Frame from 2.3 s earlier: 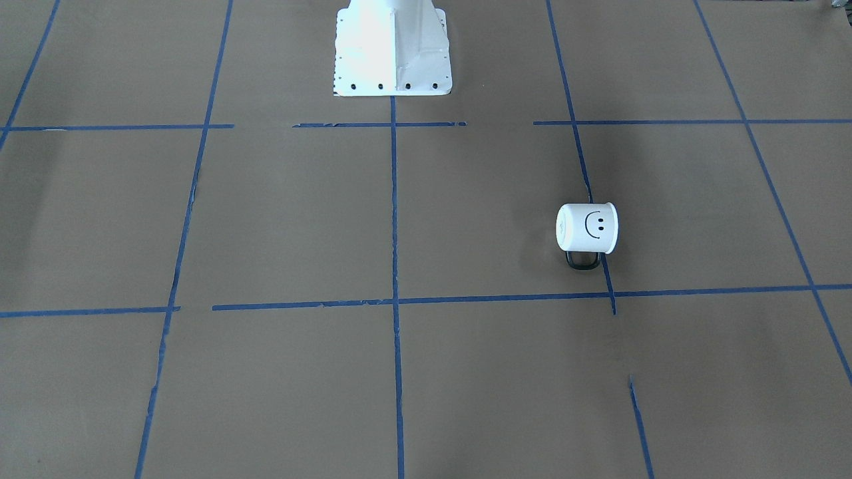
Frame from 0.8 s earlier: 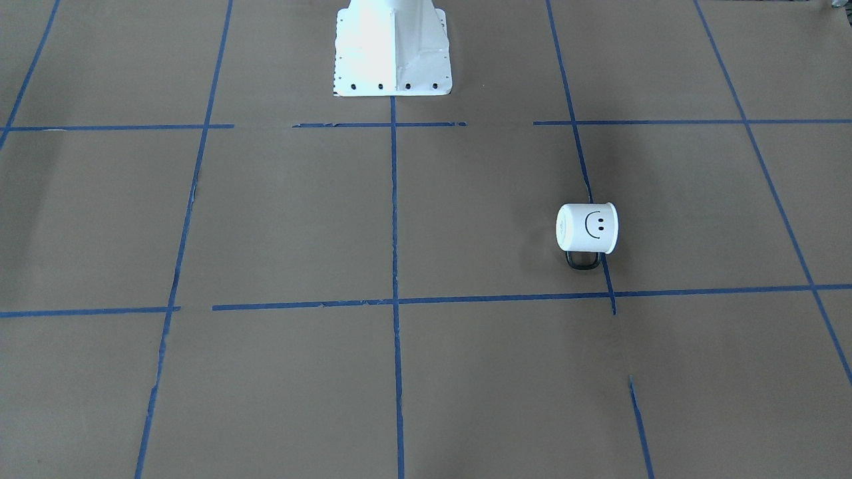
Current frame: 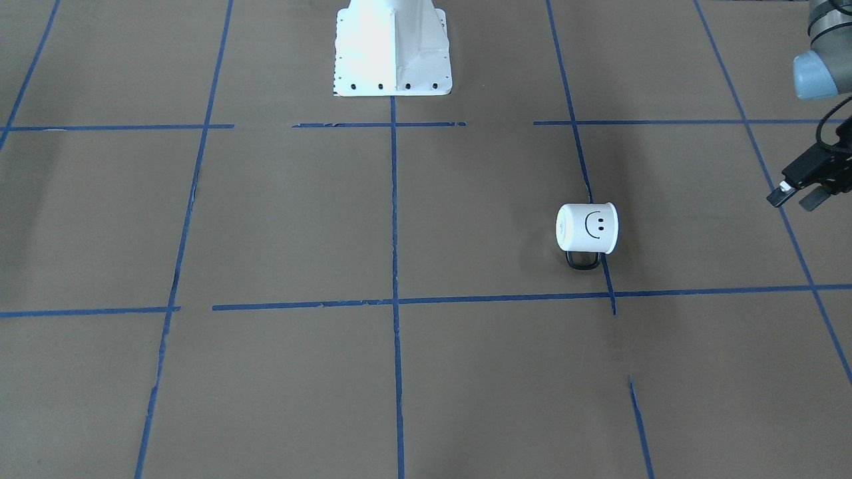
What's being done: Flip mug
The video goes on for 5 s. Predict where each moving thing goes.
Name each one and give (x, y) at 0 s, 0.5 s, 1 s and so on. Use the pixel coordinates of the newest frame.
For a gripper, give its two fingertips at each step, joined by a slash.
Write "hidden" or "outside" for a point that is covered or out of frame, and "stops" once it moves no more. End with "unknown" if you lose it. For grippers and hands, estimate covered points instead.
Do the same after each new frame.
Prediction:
white smiley mug with black handle: (587, 230) (587, 230) (587, 230) (587, 230) (587, 231) (587, 233) (587, 233) (585, 232) (582, 231) (568, 227) (536, 231)
robot's left gripper: (801, 209)/(770, 204) (724, 207)/(710, 197) (668, 211)/(666, 194) (621, 211)/(615, 189) (621, 230)/(611, 207) (609, 243)/(599, 222) (603, 239)/(594, 220) (597, 236)/(590, 222) (589, 228)/(588, 226) (582, 217)/(581, 216) (540, 227)/(539, 226)

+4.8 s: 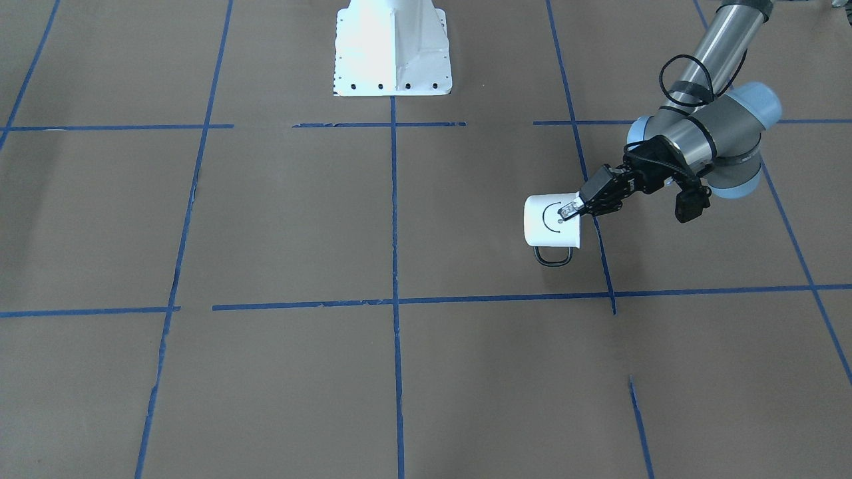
white smiley mug with black handle: (552, 224) (508, 243) (459, 257) (435, 255) (422, 251) (411, 251) (402, 252) (399, 252) stops
robot's left gripper: (559, 220)/(559, 218) (506, 242)/(504, 241) (443, 253)/(439, 252) (411, 252)/(407, 251) (394, 248)/(390, 247) (385, 249)/(381, 249) (381, 256)/(377, 256) (379, 257)/(376, 257) (373, 257)/(369, 257) (377, 258)/(367, 258) (388, 246)/(341, 246)

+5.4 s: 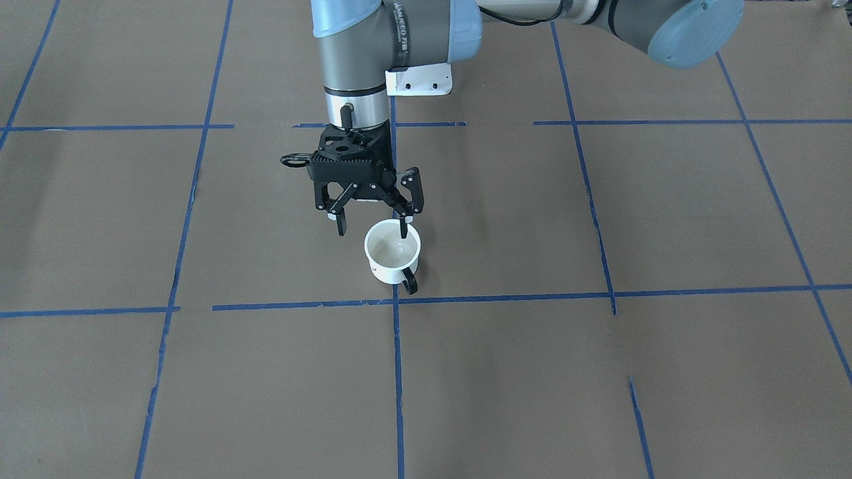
robot's left gripper: (403, 237)/(347, 234) (537, 247)/(473, 239) (782, 257)/(707, 245) outside outside outside outside outside outside outside outside

